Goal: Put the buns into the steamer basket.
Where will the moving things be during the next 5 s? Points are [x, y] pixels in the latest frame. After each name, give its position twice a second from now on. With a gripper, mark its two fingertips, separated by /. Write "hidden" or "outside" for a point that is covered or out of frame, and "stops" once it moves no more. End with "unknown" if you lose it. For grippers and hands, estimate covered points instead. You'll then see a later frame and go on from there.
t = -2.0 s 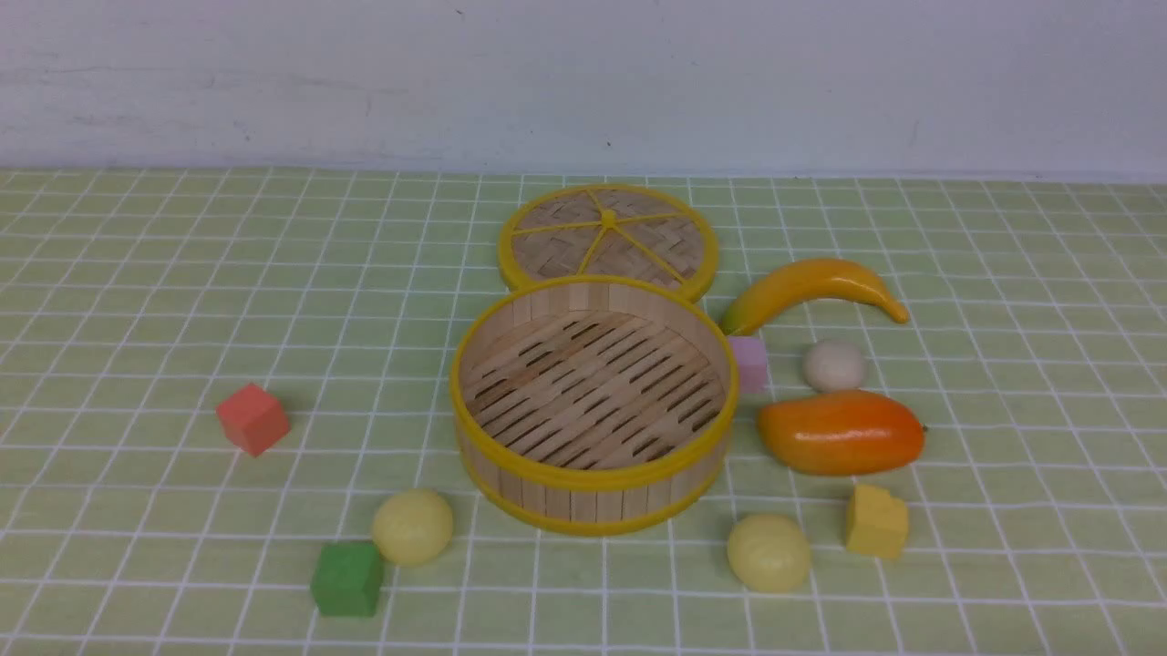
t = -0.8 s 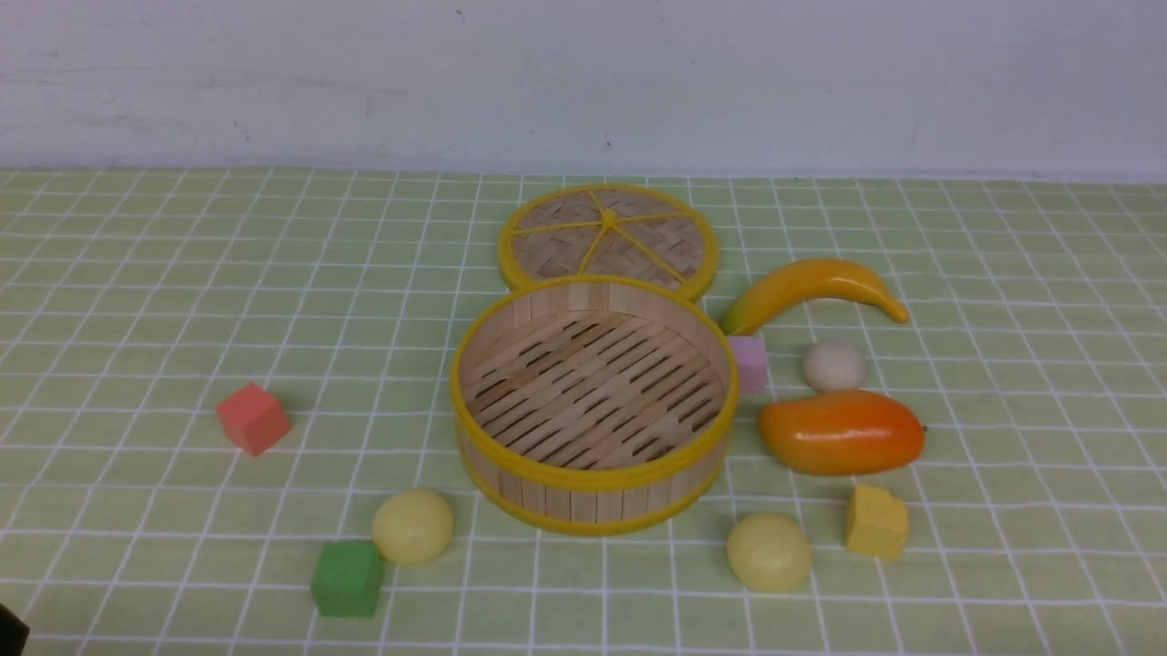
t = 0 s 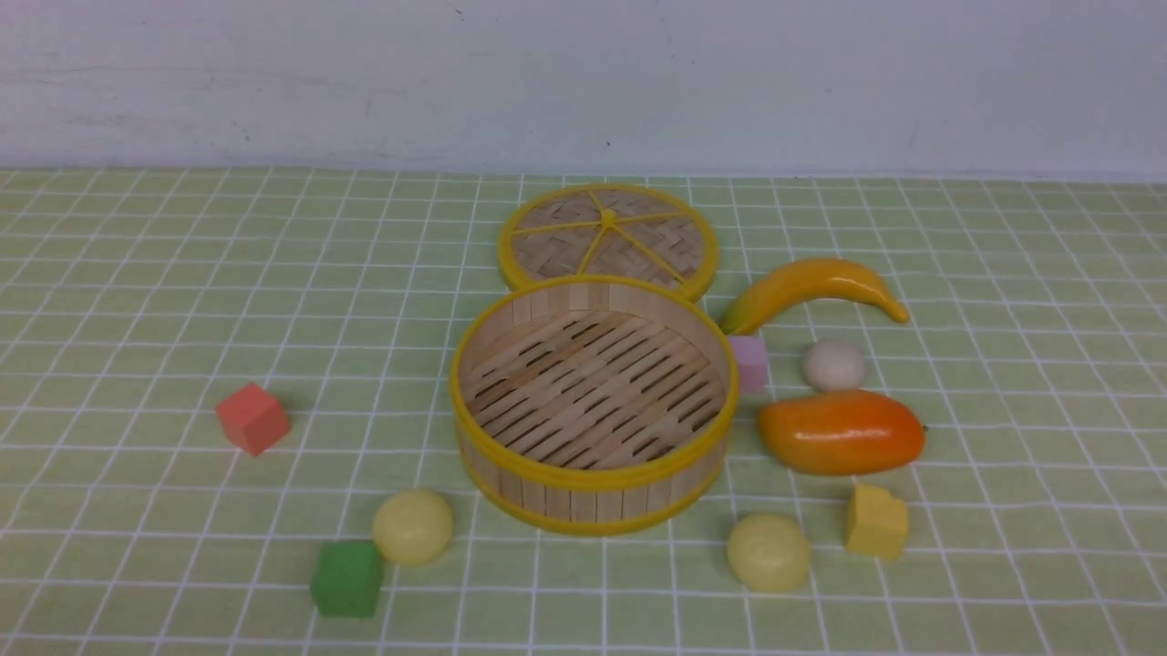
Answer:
yellow bun: [770, 552] [770, 552] [770, 552] [770, 552] [770, 553] [771, 556] [715, 407] [669, 417] stops
robot's left gripper: outside outside outside [12, 590]/[68, 592] [15, 587]/[71, 589] [15, 585]/[71, 587] [16, 585]/[72, 587] [29, 606]/[84, 608] stops
robot's right gripper: outside outside outside [842, 527]/[877, 514] [753, 513]/[785, 504] [762, 537]/[767, 535] [709, 349]/[711, 348] [666, 399]/[680, 397] [759, 256]/[815, 251] [822, 322]/[855, 320] [819, 354]/[843, 352]

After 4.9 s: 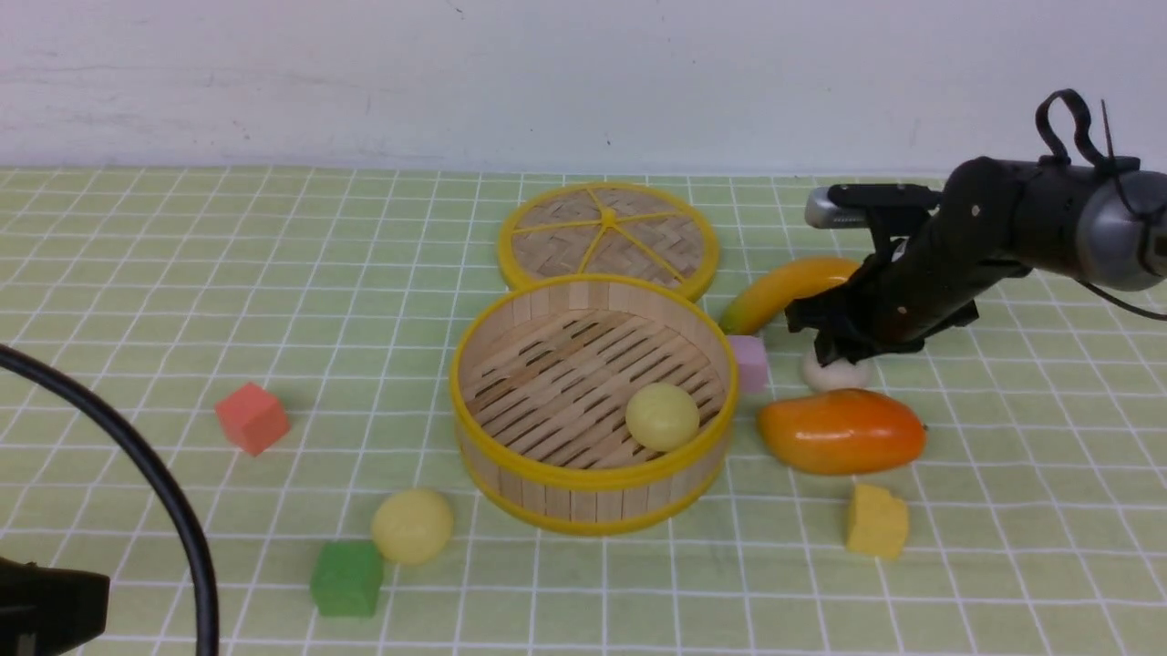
white bun: [833, 366] [830, 337] [682, 315] [677, 343] [676, 355] stops
robot's left gripper: [36, 603]/[90, 604] [35, 603]/[90, 604] [35, 602]/[89, 604] [48, 588]/[102, 588] [259, 427]/[303, 421] [391, 482]/[427, 484] [389, 496]/[423, 499] [409, 507]/[409, 507] [412, 427]/[412, 427] [395, 483]/[436, 485] [411, 511]/[437, 512]
robot's right gripper: [817, 355]/[845, 353] [825, 317]/[827, 317] [689, 293]/[691, 293] [676, 326]/[695, 324] [735, 222]/[777, 213] [739, 373]/[783, 351] [757, 450]/[797, 419] [778, 458]/[812, 430] [943, 404]/[980, 375] [1026, 523]/[1067, 497] [1106, 618]/[1128, 601]

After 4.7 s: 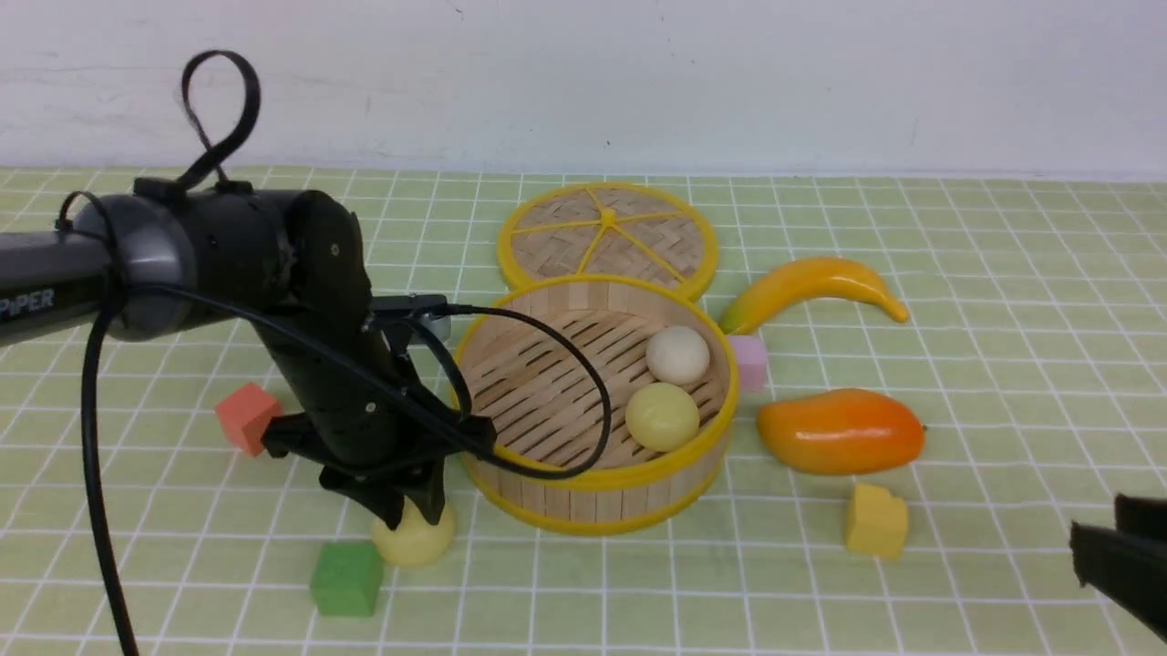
yellow bun: [414, 528] [418, 520] [433, 497] [495, 414] [522, 394] [525, 415] stops
robot's left gripper: [402, 511]/[439, 513] [419, 518]/[431, 518] [422, 473]/[422, 473] [489, 351]/[489, 351] [520, 390]/[525, 389] [462, 305]/[499, 305] [91, 285]/[91, 285] outside outside outside outside
robot's right gripper: [1068, 550]/[1109, 521] [1116, 615]/[1116, 615] [1114, 617]/[1115, 616] [1113, 620]/[1114, 619] [1112, 621]/[1115, 618] [1112, 621]/[1115, 618] [1110, 622]/[1117, 617] stops

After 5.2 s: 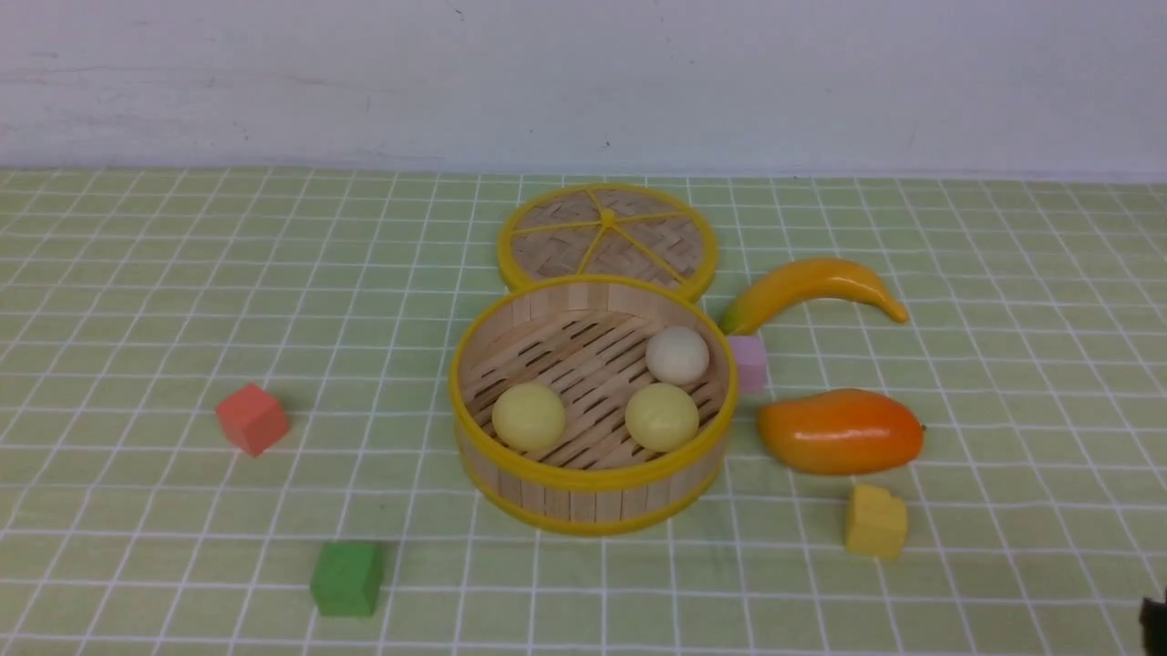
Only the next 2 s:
robot's right gripper: [1145, 632]/[1165, 619] outside outside stops

